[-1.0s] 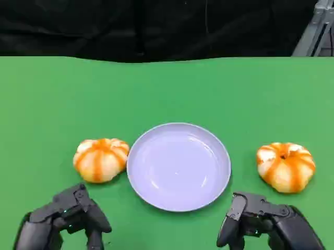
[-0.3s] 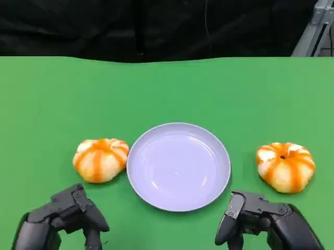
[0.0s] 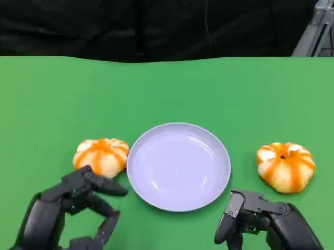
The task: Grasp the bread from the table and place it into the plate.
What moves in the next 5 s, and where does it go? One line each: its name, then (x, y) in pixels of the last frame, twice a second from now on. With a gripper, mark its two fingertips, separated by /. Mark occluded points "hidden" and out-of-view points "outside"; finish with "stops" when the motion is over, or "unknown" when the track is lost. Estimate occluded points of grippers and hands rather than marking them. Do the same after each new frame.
orange-striped bread roll: (101, 160) (101, 160) (101, 160) (101, 160) (101, 160) (100, 156) (101, 138) (114, 122) (150, 131) (185, 141) (179, 169)
left gripper: (117, 213)/(127, 192) (115, 197)/(122, 152) (112, 189)/(119, 138) (109, 185)/(117, 142) (106, 181)/(115, 147) (105, 172)/(112, 147) (107, 154)/(113, 129) (118, 139)/(126, 113) (151, 149)/(162, 123) (184, 158)/(198, 133) (175, 192)/(192, 160)
right gripper: (234, 237)/(216, 242) (234, 237)/(216, 243) (234, 240)/(215, 245) (232, 244)/(214, 248) (231, 248)/(213, 249) (233, 249)/(214, 249) (233, 248)/(215, 249) (233, 247)/(215, 249) (232, 249)/(213, 249) (230, 249)/(212, 249) (229, 249)/(210, 249)

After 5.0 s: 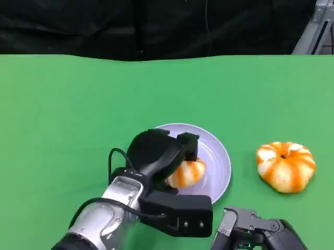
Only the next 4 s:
lavender plate: (179, 169) (180, 160) stops
left gripper: (175, 192)/(192, 160) (172, 192)/(194, 143) (175, 180)/(197, 122) (171, 172)/(176, 119) (123, 202)/(141, 182) (100, 234)/(120, 232) (98, 249)/(116, 249) (97, 248)/(115, 247) (97, 242)/(112, 241)
right gripper: (229, 249)/(210, 249) (229, 249)/(210, 249) (228, 249)/(209, 249) (228, 249)/(209, 249) (229, 249)/(210, 249) (233, 248)/(215, 249) (239, 243)/(222, 247) (241, 239)/(225, 244) (240, 240)/(224, 245)

